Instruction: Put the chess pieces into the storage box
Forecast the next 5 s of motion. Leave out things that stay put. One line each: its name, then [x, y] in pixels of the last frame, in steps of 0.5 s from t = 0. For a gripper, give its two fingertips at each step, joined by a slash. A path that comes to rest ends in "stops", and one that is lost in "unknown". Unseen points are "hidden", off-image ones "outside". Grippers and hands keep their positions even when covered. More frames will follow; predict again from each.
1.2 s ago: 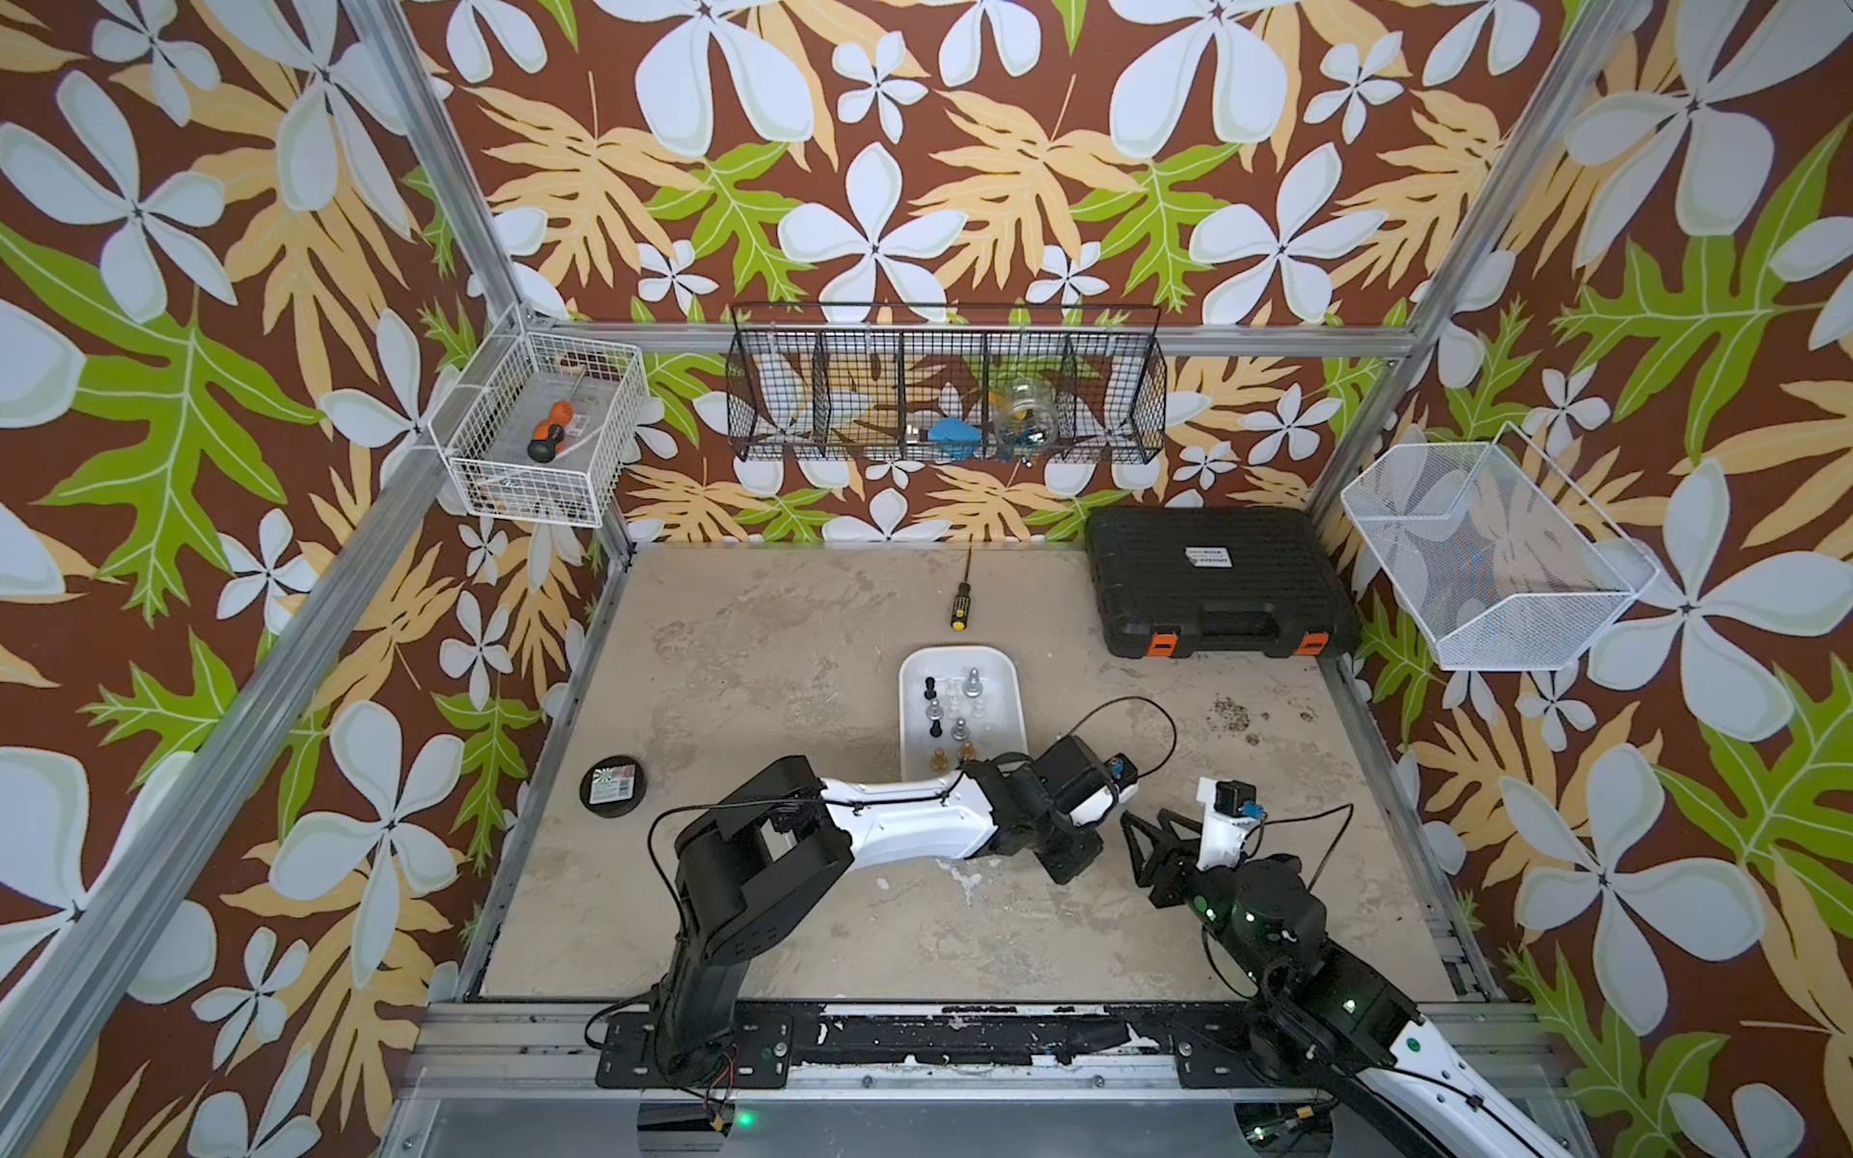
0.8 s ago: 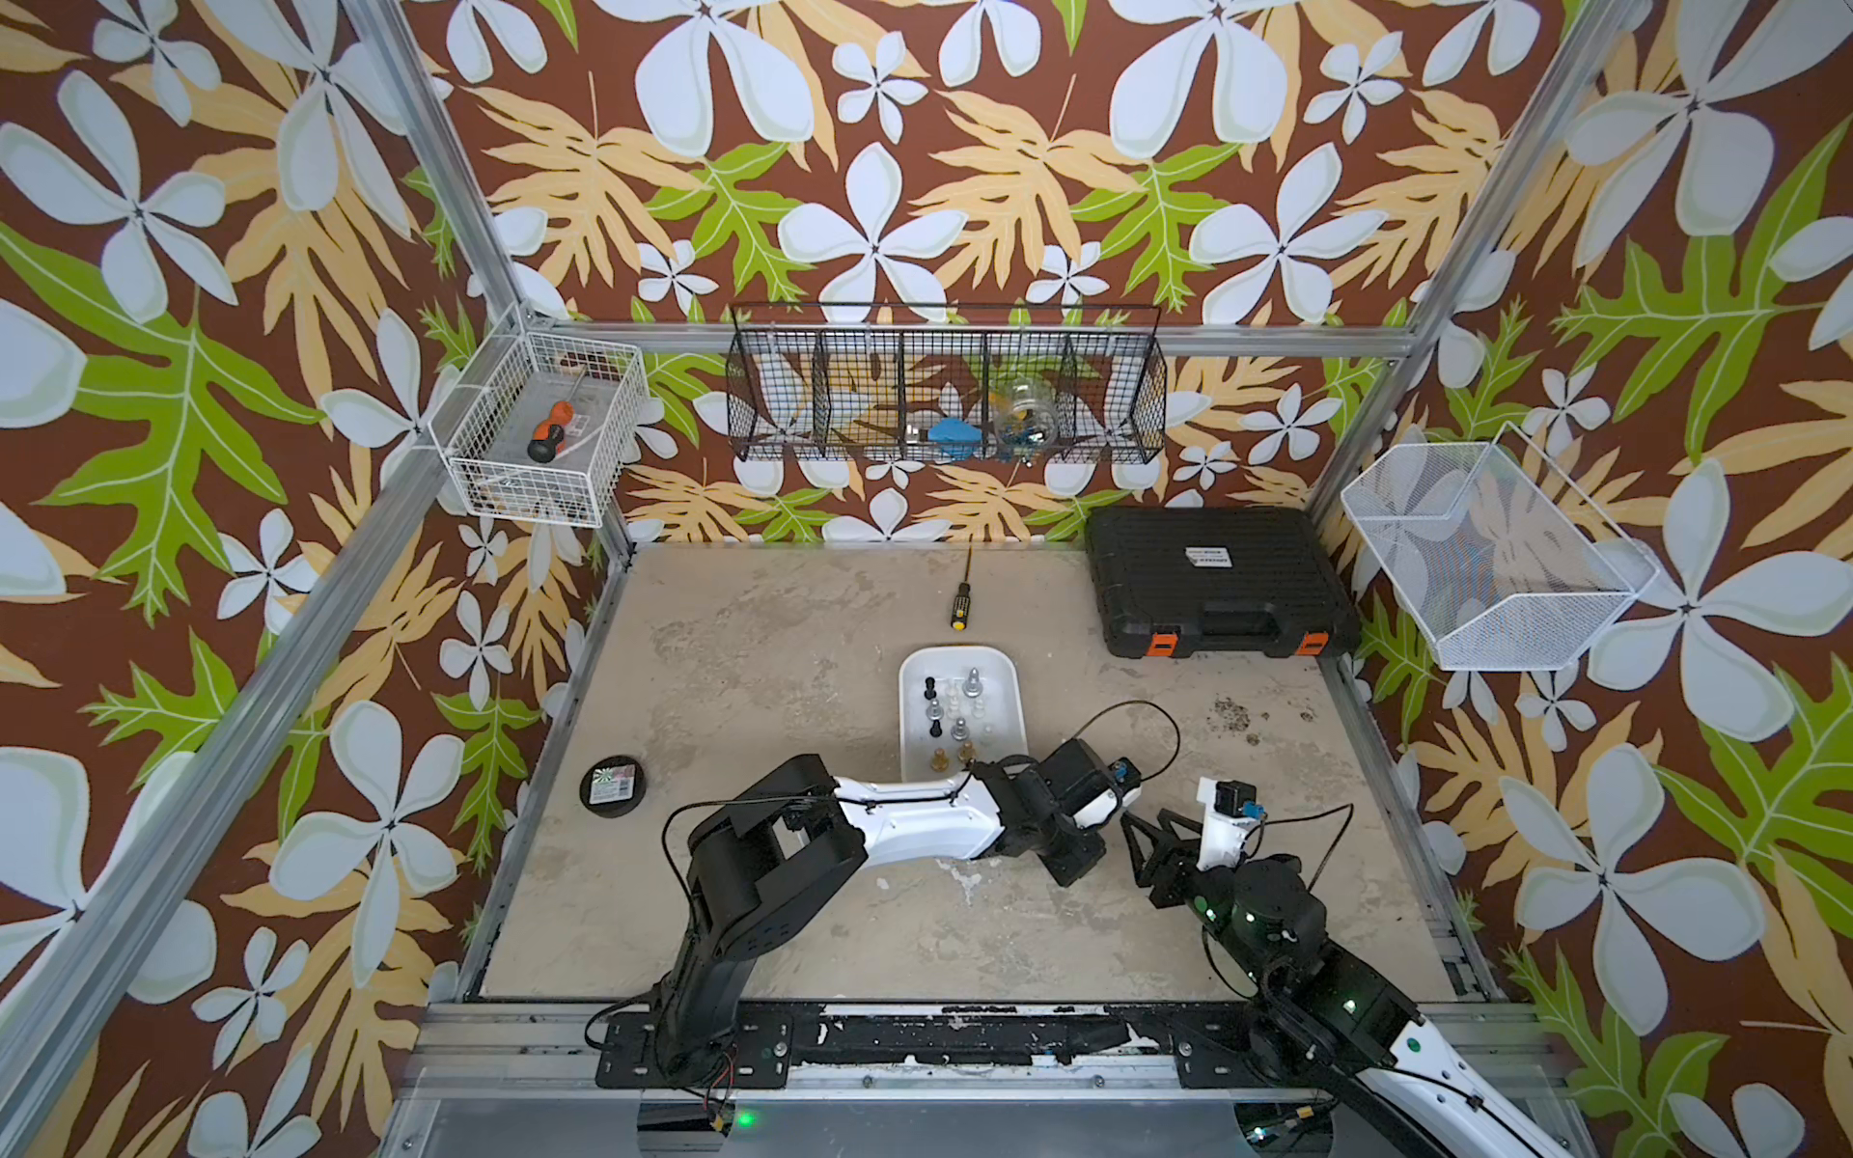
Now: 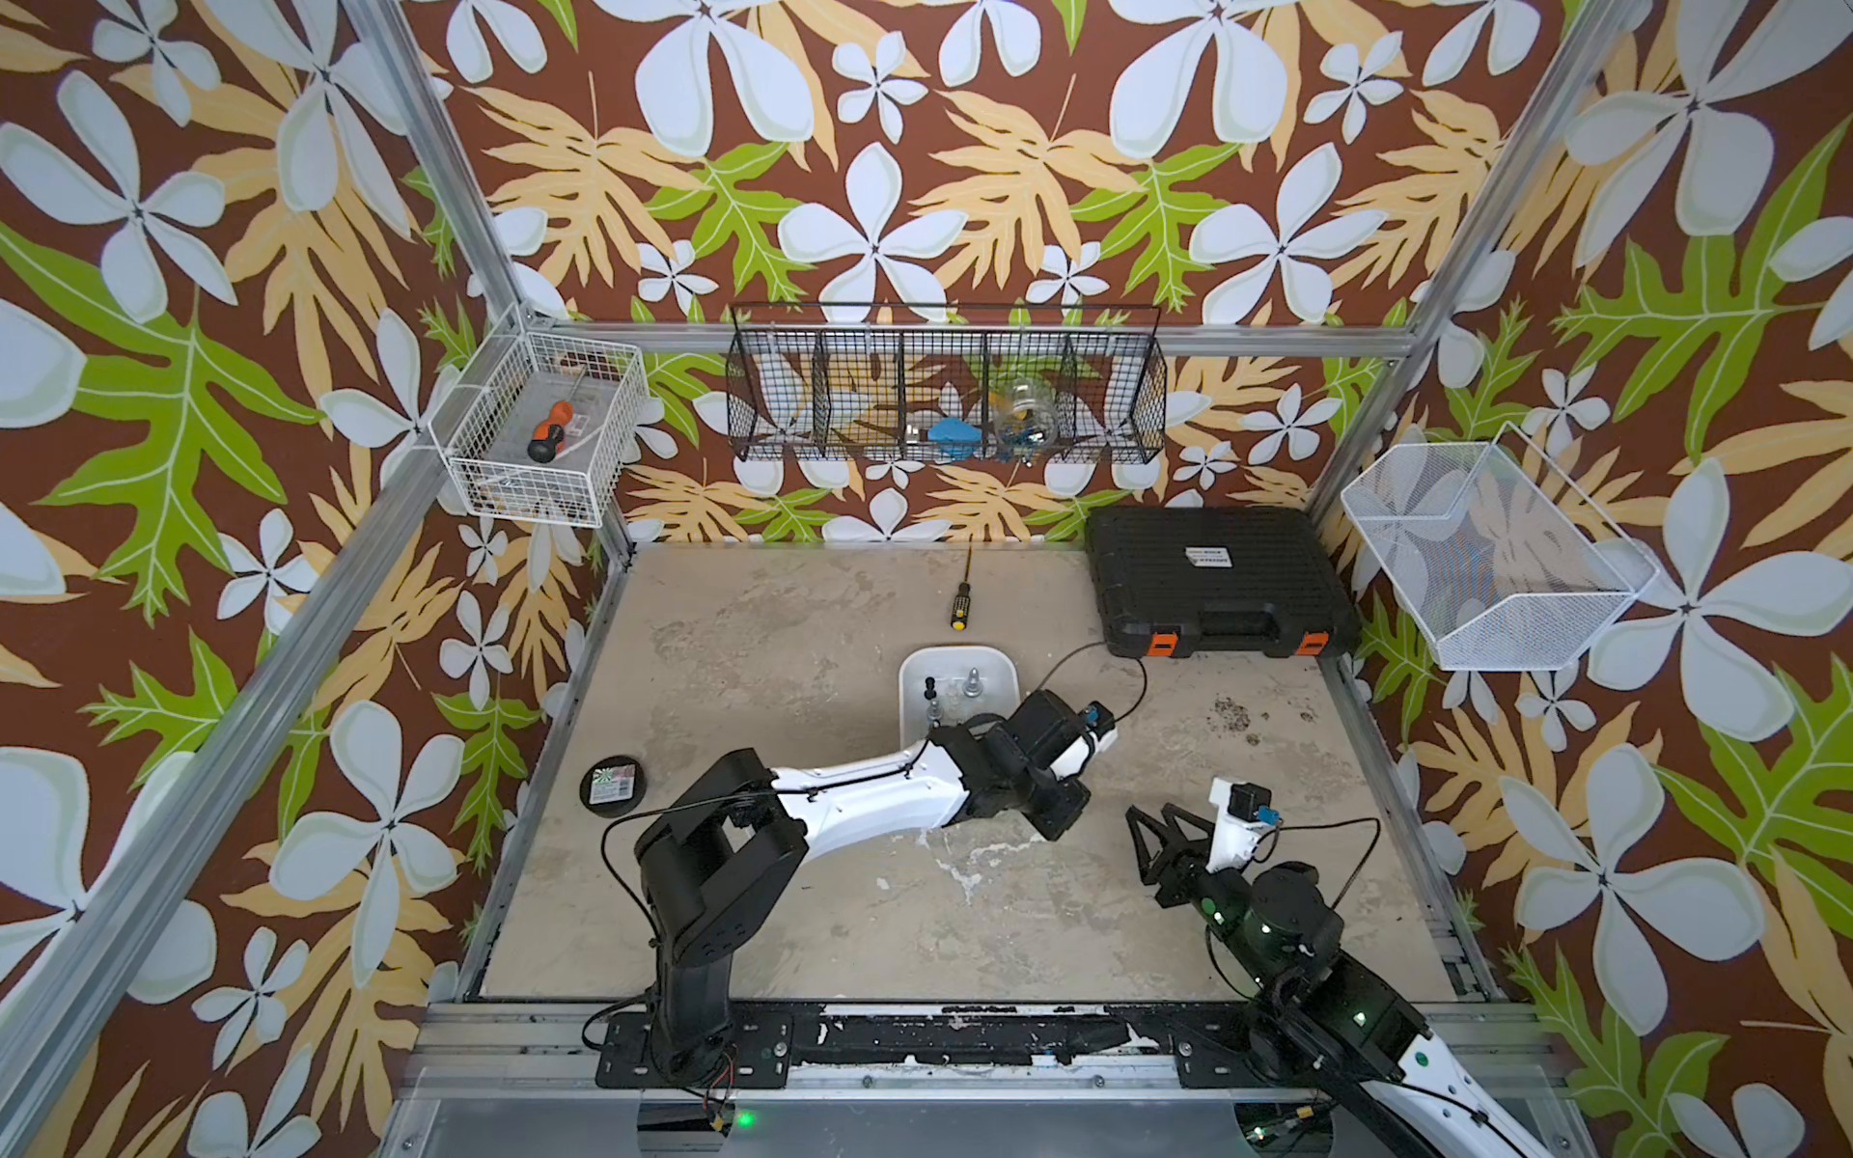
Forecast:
robot's left gripper: [1075, 800]/[1081, 805] [1023, 709]/[1030, 712] [994, 732]/[1000, 735] [993, 740]/[999, 743] [986, 745]/[993, 748] [983, 744]/[994, 750] [983, 724]/[1005, 734] [830, 667]/[889, 668] [682, 734]/[756, 709] [665, 740]/[738, 718] [680, 711]/[751, 697]
robot's right gripper: [1127, 813]/[1160, 809] [1109, 823]/[1141, 813] [1107, 824]/[1139, 815] [1107, 824]/[1139, 814] [1107, 824]/[1139, 814] [1107, 824]/[1139, 814] [1107, 824]/[1138, 814] [1103, 775]/[1153, 761] [1192, 713]/[1257, 724] [1190, 712]/[1251, 719] [1205, 700]/[1262, 705]

